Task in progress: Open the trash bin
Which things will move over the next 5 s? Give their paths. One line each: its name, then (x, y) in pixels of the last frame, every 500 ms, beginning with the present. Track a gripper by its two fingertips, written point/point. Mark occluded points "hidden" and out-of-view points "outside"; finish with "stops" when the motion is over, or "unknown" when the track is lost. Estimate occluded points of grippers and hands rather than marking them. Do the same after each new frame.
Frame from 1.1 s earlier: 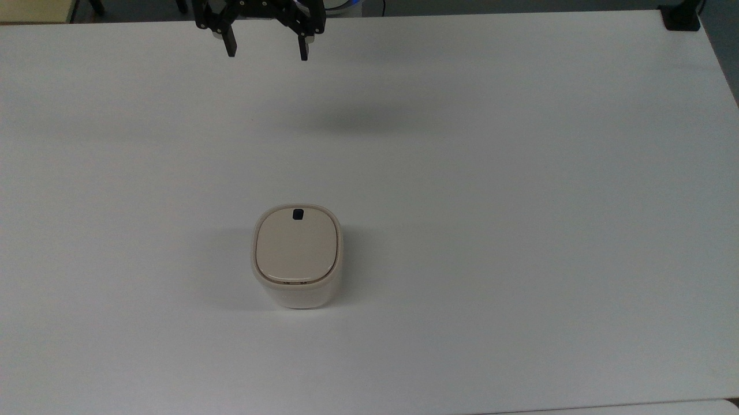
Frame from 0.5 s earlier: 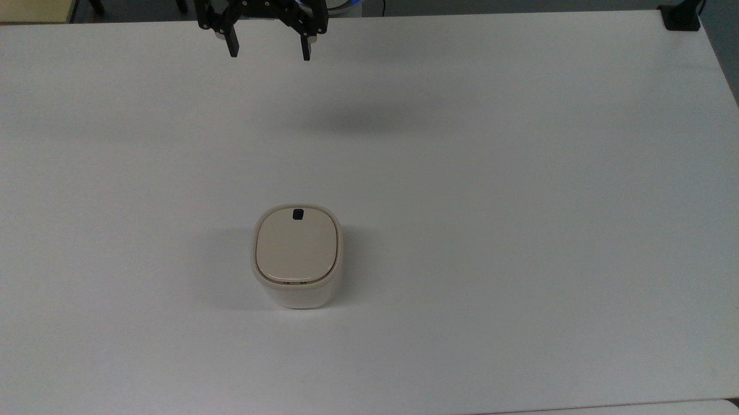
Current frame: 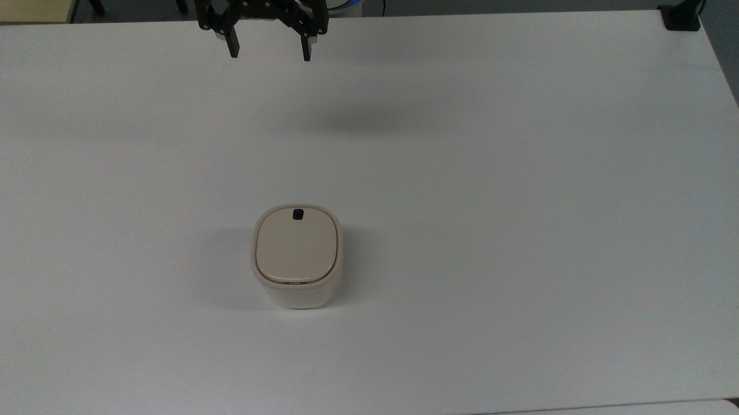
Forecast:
gripper: (240, 54)/(305, 57) (242, 78)/(305, 81) (258, 112)/(294, 121) (288, 165)/(288, 165) (294, 195)/(294, 195) (293, 212)/(294, 213) (295, 218)/(295, 218) (297, 218)/(298, 218) (290, 210)/(290, 211) (268, 154)/(270, 155) (267, 94)/(288, 105)

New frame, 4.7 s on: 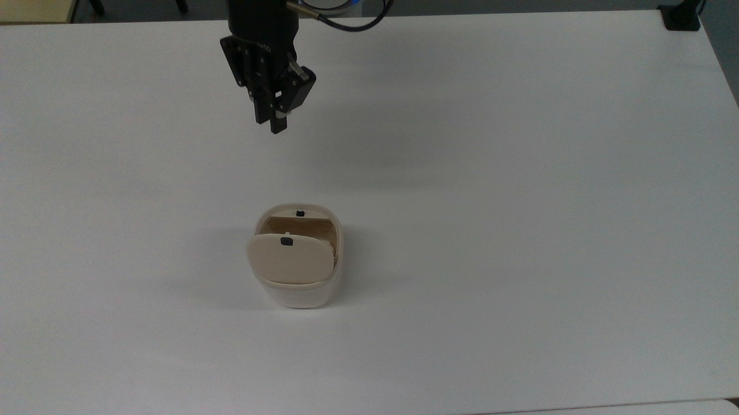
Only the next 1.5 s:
gripper: (265, 123)/(277, 131) (262, 61)/(300, 81) (266, 35)/(326, 50) (244, 36)/(310, 38)

